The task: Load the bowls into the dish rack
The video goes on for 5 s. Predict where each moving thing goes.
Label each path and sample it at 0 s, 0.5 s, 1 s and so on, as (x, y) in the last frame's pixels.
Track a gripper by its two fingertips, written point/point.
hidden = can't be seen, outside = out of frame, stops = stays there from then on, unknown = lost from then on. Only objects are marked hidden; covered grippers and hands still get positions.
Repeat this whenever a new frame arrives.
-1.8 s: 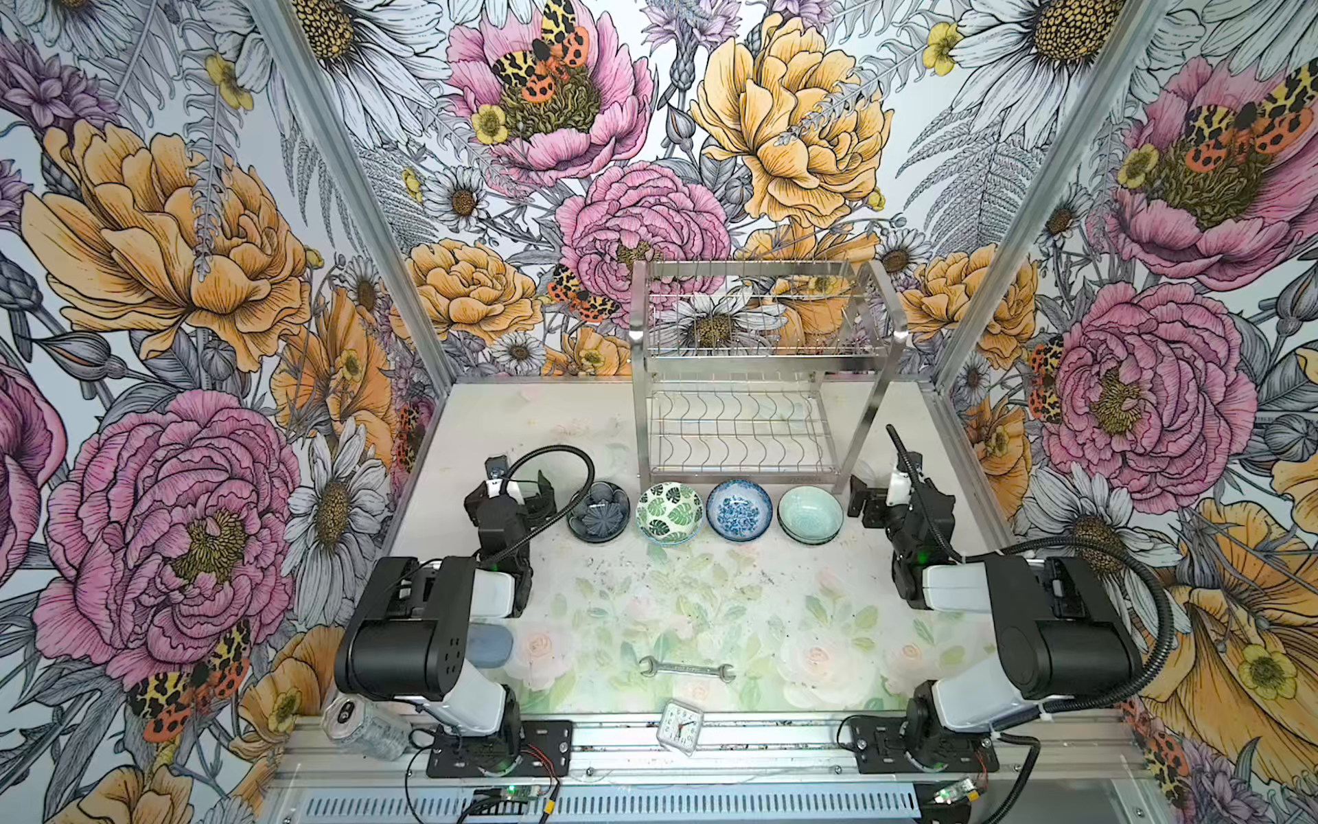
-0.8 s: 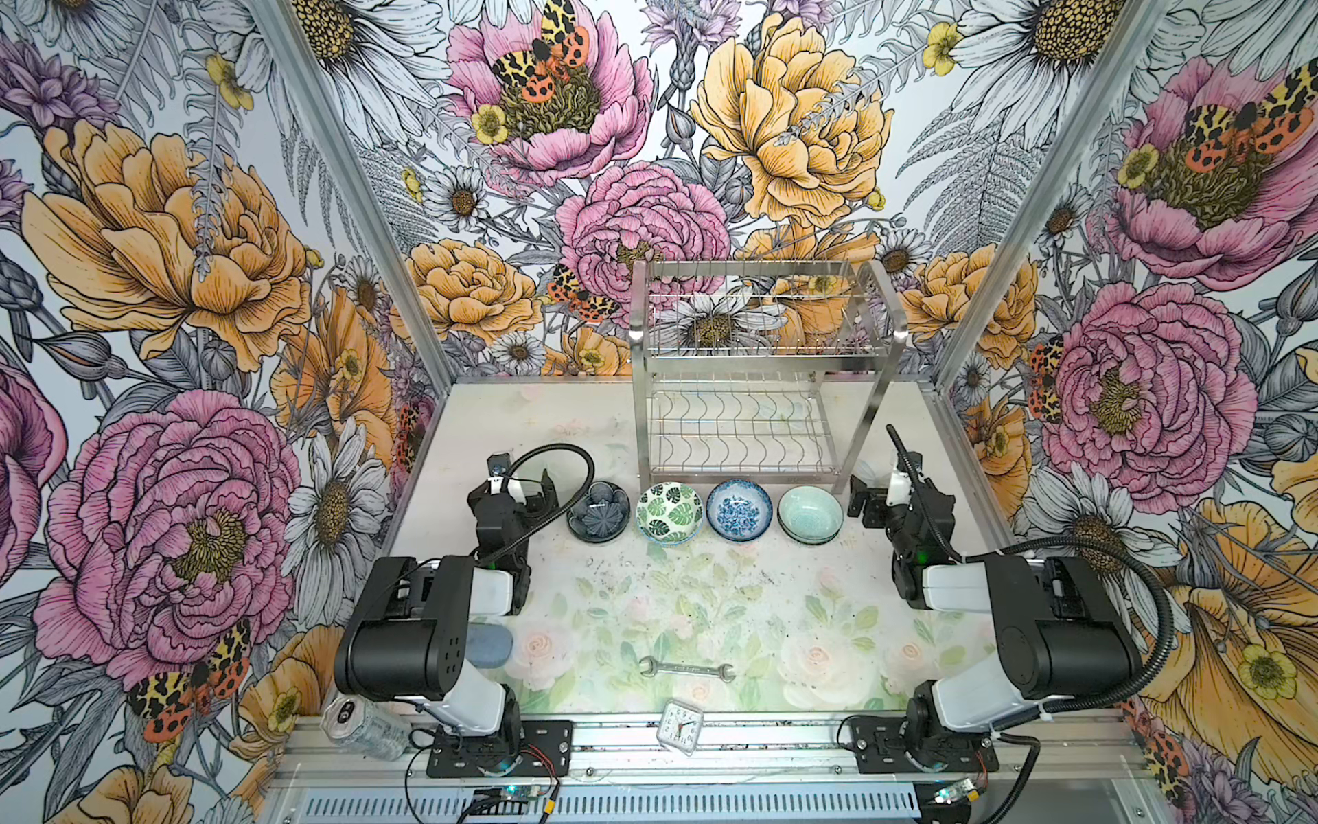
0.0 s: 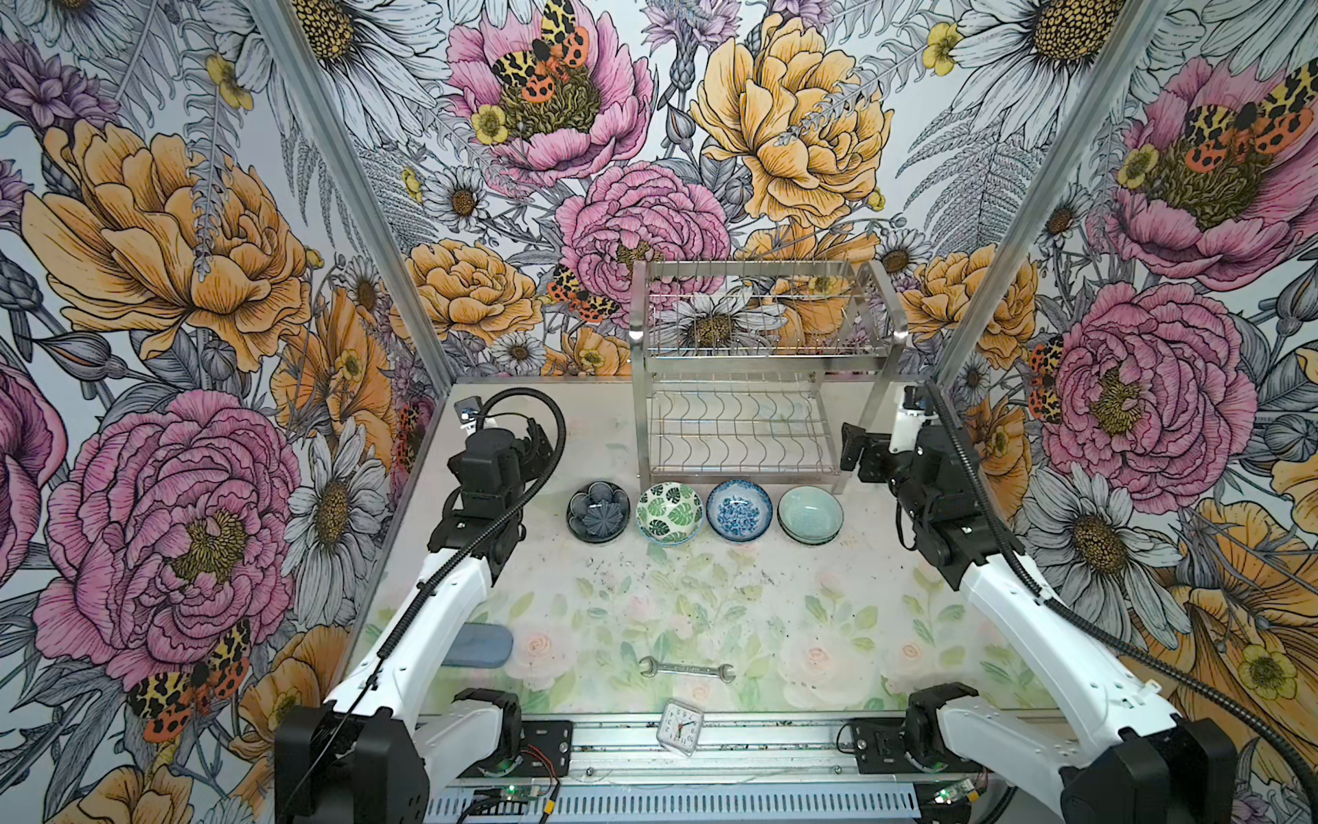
left gripper: (490, 424)/(533, 418) (562, 490)/(583, 494) (568, 496)/(588, 500) stops
right gripper: (844, 424)/(896, 426) (803, 437)/(849, 437) stops

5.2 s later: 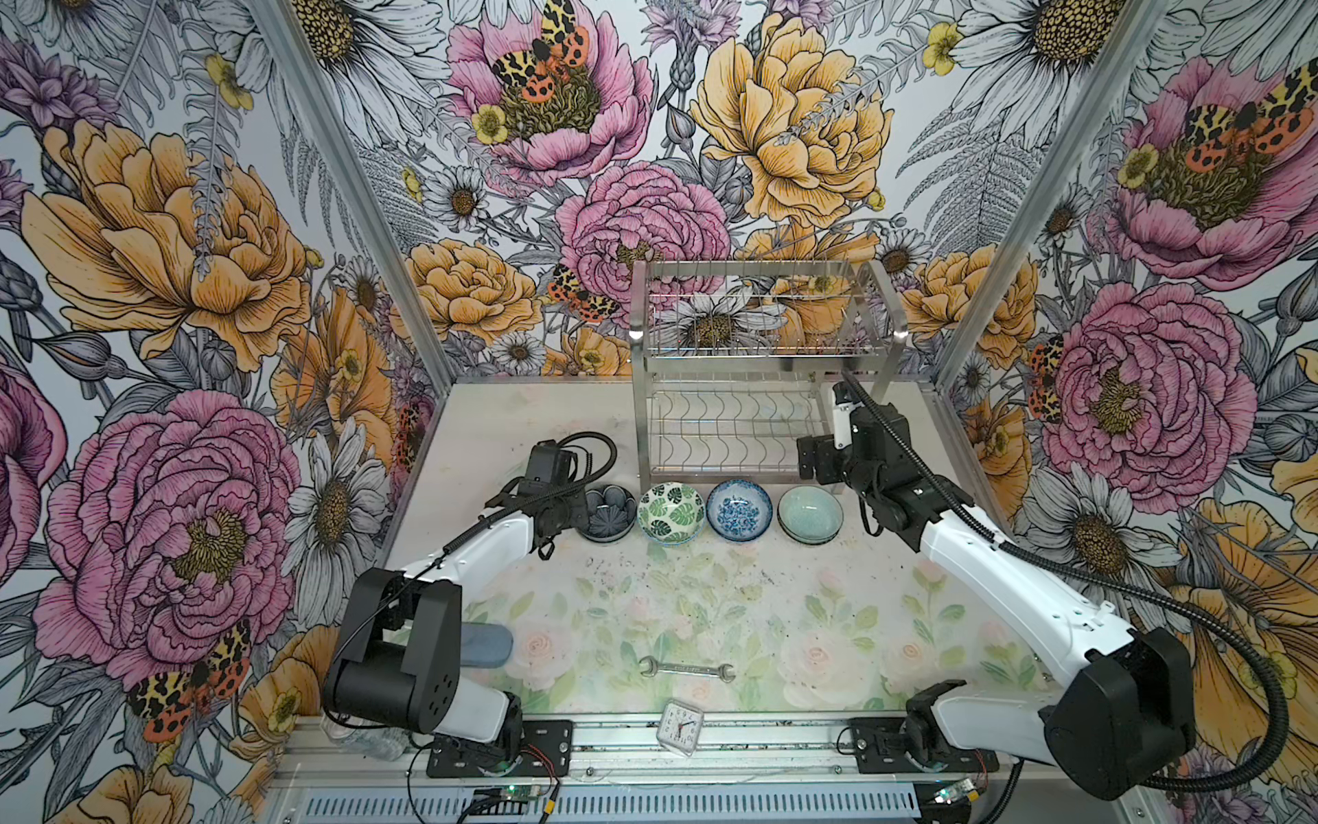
dark blue-gray patterned bowl: (605, 511) (605, 513) (605, 513) (607, 513) (604, 517) (596, 501) (638, 486) (684, 486) (692, 484) (695, 484) (743, 457)
left gripper: (570, 496)/(589, 503) (569, 496)/(590, 502) (577, 509)/(595, 511) (581, 509)/(595, 513) (577, 511)/(588, 513) (570, 498)/(580, 500) (611, 484)/(621, 486) (657, 482)/(668, 484) (663, 478)/(673, 480) (658, 472)/(669, 476) (605, 446)/(629, 451)
right gripper: (799, 439)/(846, 437) (799, 439)/(846, 437) (799, 439)/(846, 437) (799, 439)/(846, 437) (799, 439)/(846, 437) (797, 439)/(845, 437) (744, 450)/(783, 446) (700, 467)/(733, 462) (703, 467)/(728, 464) (714, 479)/(724, 475) (766, 464)/(776, 459)

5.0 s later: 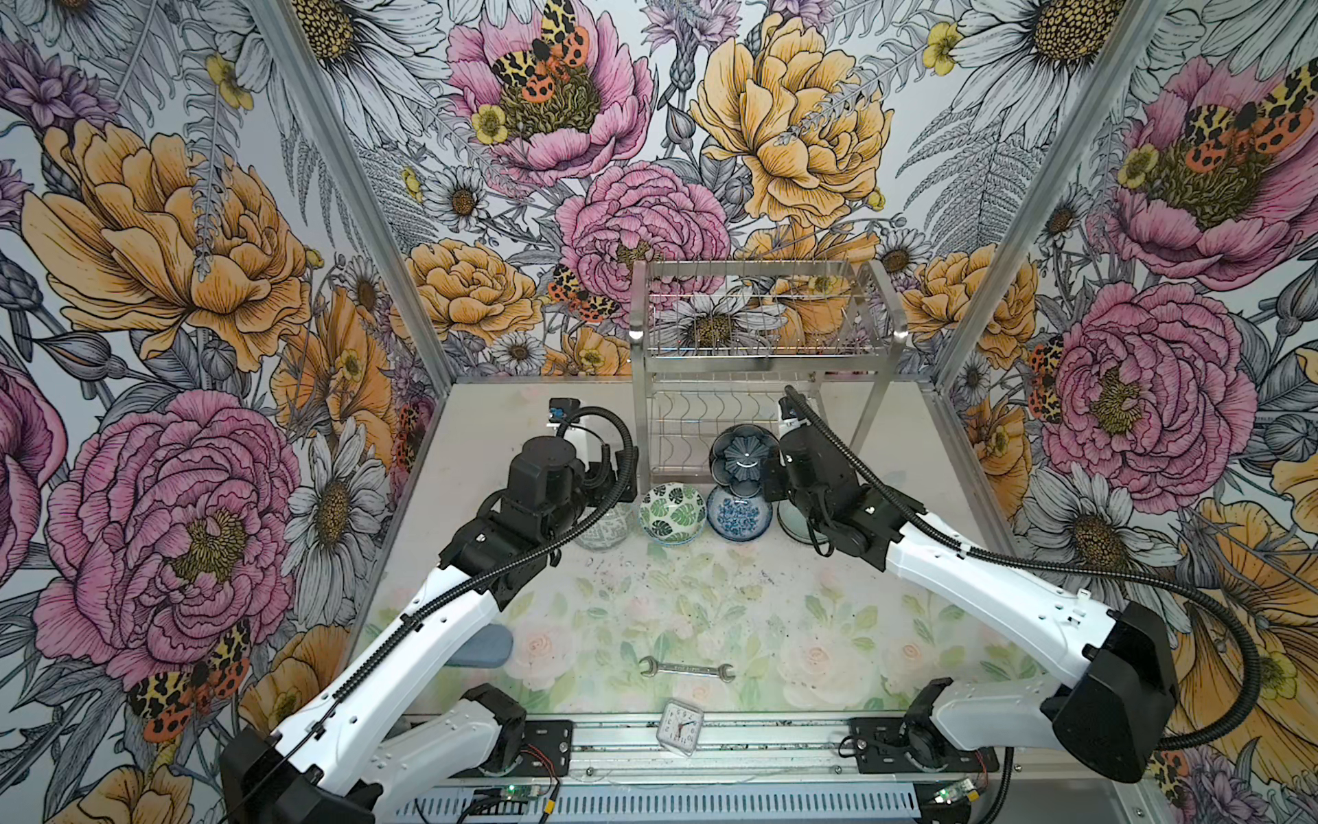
dark blue-gray patterned bowl: (743, 457) hidden (809, 428) (801, 404) stops
left gripper: (607, 447)/(632, 451) (566, 439)/(587, 451) (554, 459)/(577, 478) (546, 457)/(570, 474) (546, 457)/(570, 474) (548, 457)/(573, 474) (550, 457)/(573, 474) (569, 457)/(591, 478) (601, 456)/(622, 486) (628, 466)/(648, 495) (649, 494)/(667, 507)
right gripper: (762, 466)/(772, 461) (820, 437)/(830, 431) (816, 424)/(826, 420) (805, 398)/(818, 393) (805, 391)/(818, 387) (801, 387)/(818, 383) (795, 385)/(816, 383) (790, 406)/(830, 399) (784, 441)/(847, 425) (787, 462)/(858, 441) (803, 463)/(863, 443)

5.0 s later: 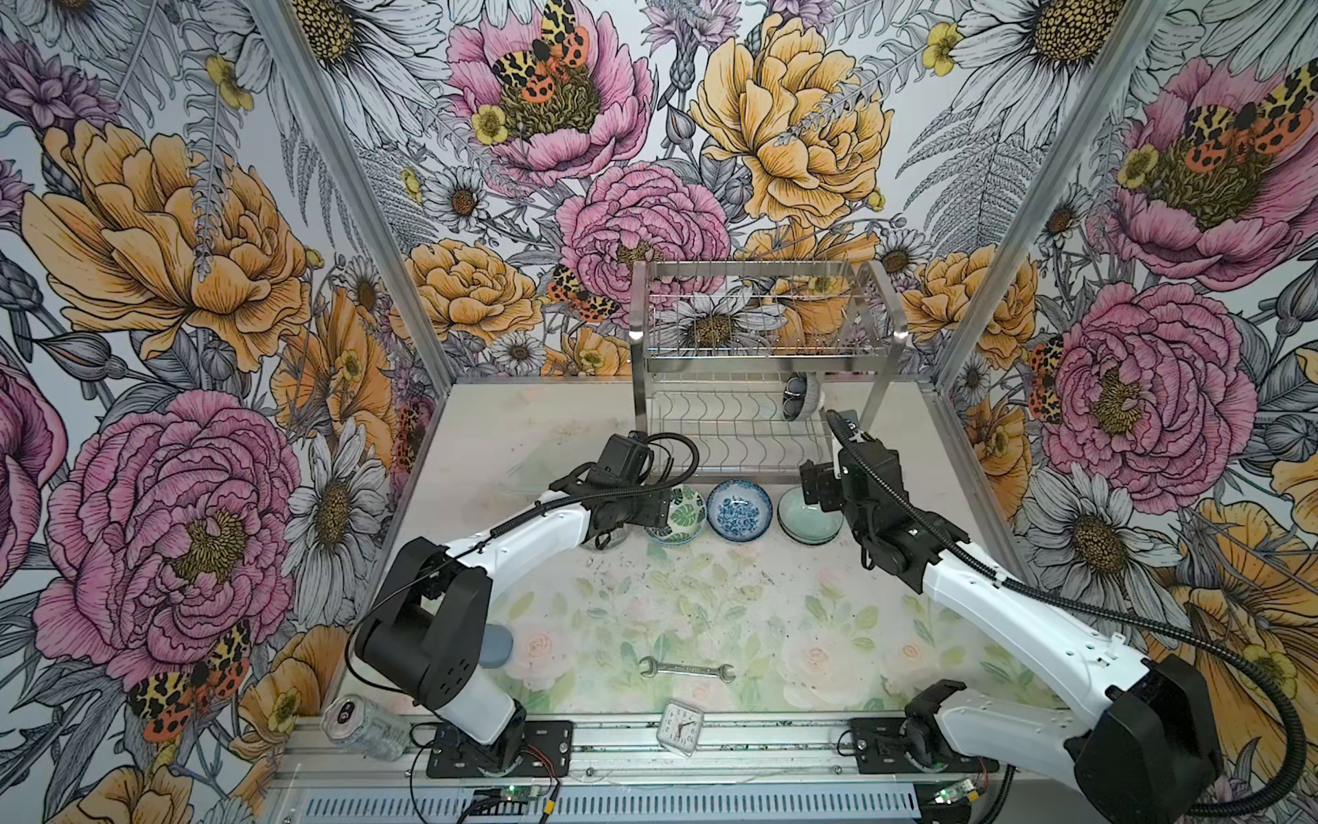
green leaf-patterned bowl: (671, 511) (671, 511) (672, 511) (675, 509) (674, 507) (670, 488) (712, 465) (728, 460) (743, 454) (777, 455) hidden
left gripper: (649, 494)/(667, 507) (645, 499)/(663, 507) (647, 501)/(663, 508) (651, 501)/(661, 505) (649, 497)/(659, 501) (643, 481)/(653, 485) (681, 463)/(689, 469) (696, 458)/(704, 464) (692, 442)/(711, 463) (594, 432)/(617, 454) (566, 436)/(586, 458)
right gripper: (803, 463)/(863, 443) (803, 463)/(863, 443) (803, 463)/(863, 443) (803, 463)/(863, 443) (803, 463)/(863, 443) (795, 463)/(851, 445) (753, 458)/(791, 451) (748, 454)/(766, 449) (761, 453)/(772, 449) (789, 453)/(799, 447) (806, 441)/(816, 435)

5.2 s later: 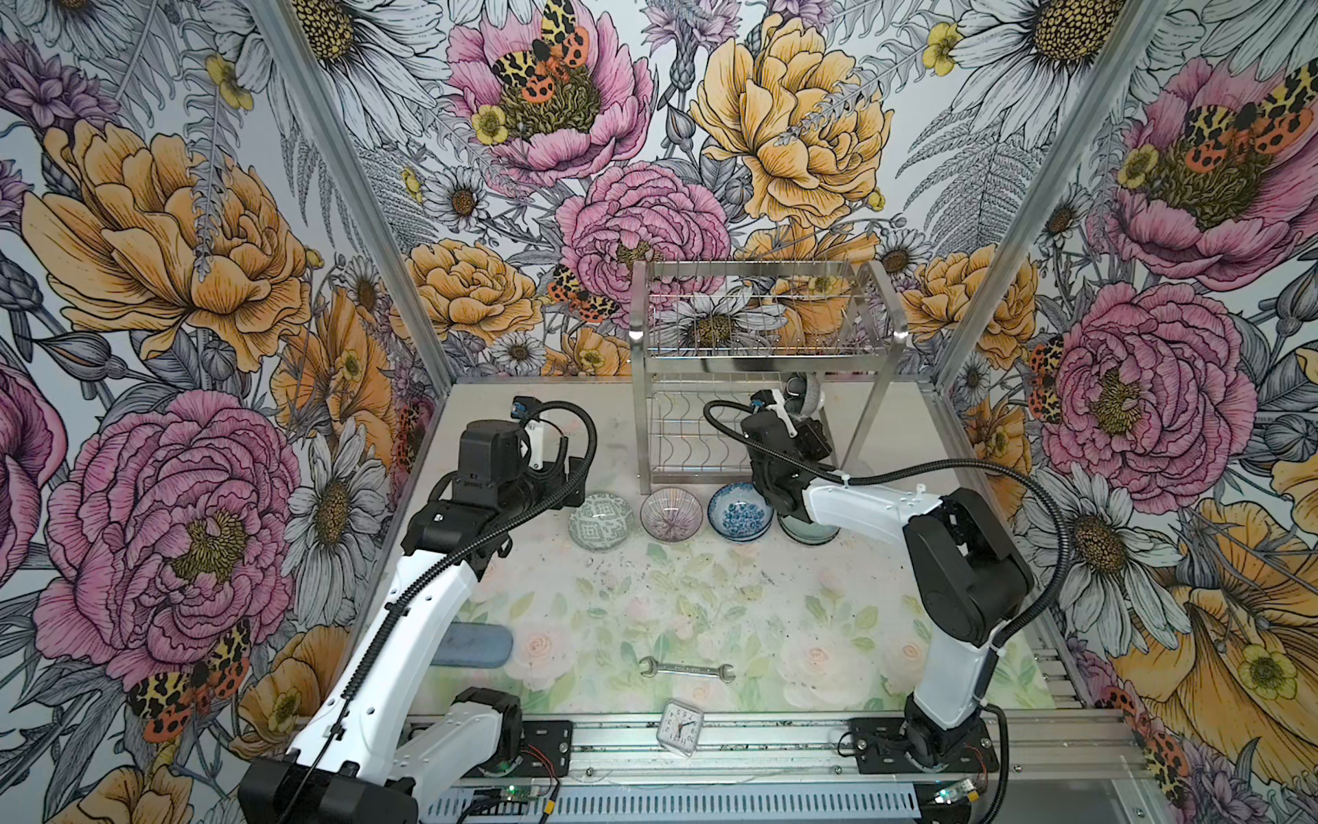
left gripper: (564, 439)/(583, 461) (563, 439)/(583, 461) (562, 439)/(583, 461) (562, 439)/(583, 461) (562, 439)/(583, 461) (562, 439)/(583, 461) (579, 445)/(604, 466) (647, 447)/(666, 477) (693, 458)/(706, 487) (715, 476)/(727, 494) (713, 489)/(725, 501)
right gripper: (811, 435)/(822, 428) (817, 428)/(827, 421) (818, 426)/(828, 420) (816, 426)/(830, 418) (816, 423)/(838, 417) (824, 412)/(852, 410) (816, 417)/(855, 418) (808, 446)/(859, 433) stops

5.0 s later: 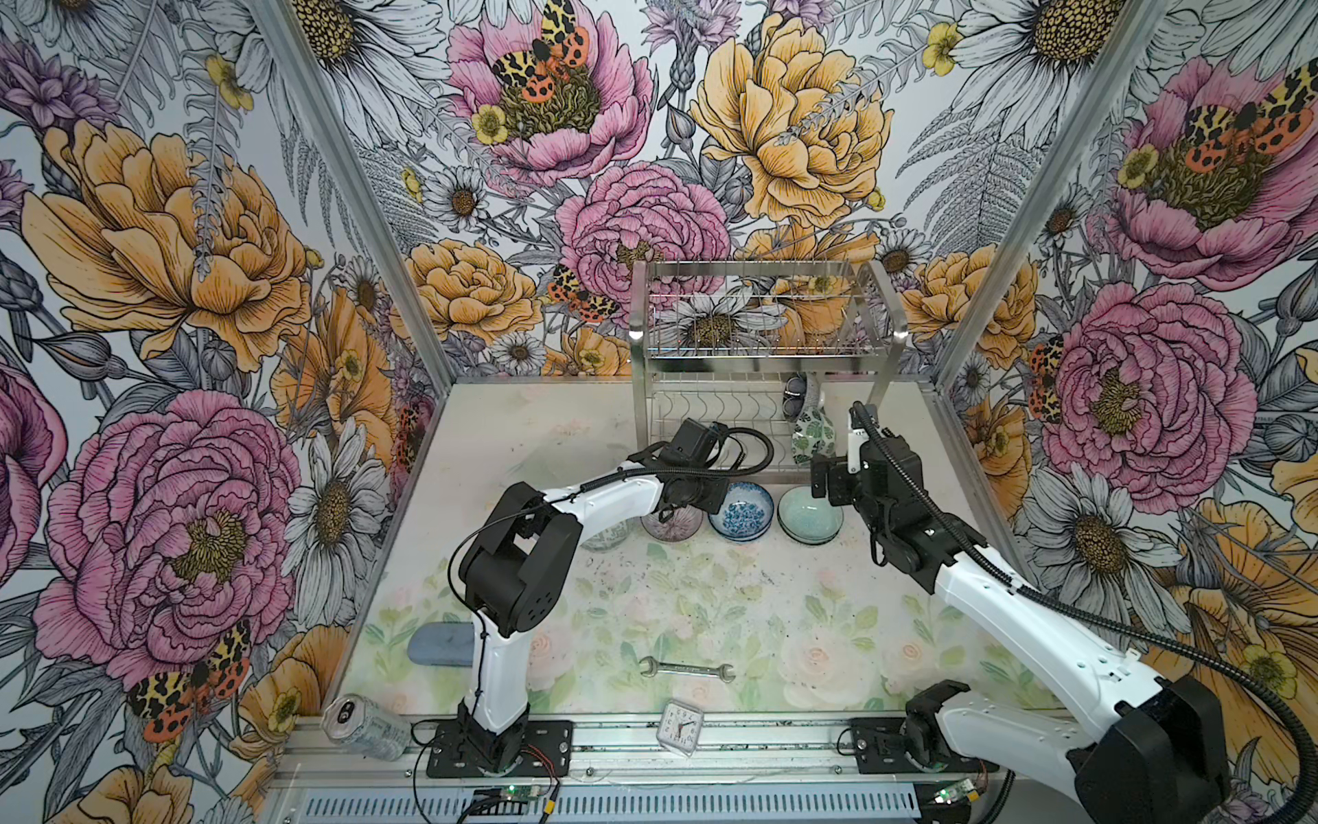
blue and white floral bowl: (739, 509) (744, 507) (745, 507) (743, 510) (743, 511) (743, 511) (743, 513) (738, 487) (733, 463) stops
left gripper: (713, 488)/(725, 501) (715, 490)/(725, 498) (715, 488)/(724, 496) (712, 484)/(723, 494) (711, 485)/(723, 496) (713, 489)/(725, 501) (715, 493)/(725, 502) (709, 474)/(718, 480) (702, 456)/(711, 463) stops
right gripper: (811, 459)/(867, 439) (812, 459)/(868, 439) (813, 460)/(869, 440) (813, 461)/(869, 441) (813, 462)/(869, 442) (814, 464)/(870, 443) (816, 466)/(871, 445) (816, 466)/(871, 445) (790, 460)/(836, 447) (761, 456)/(789, 451) (754, 457)/(770, 453)

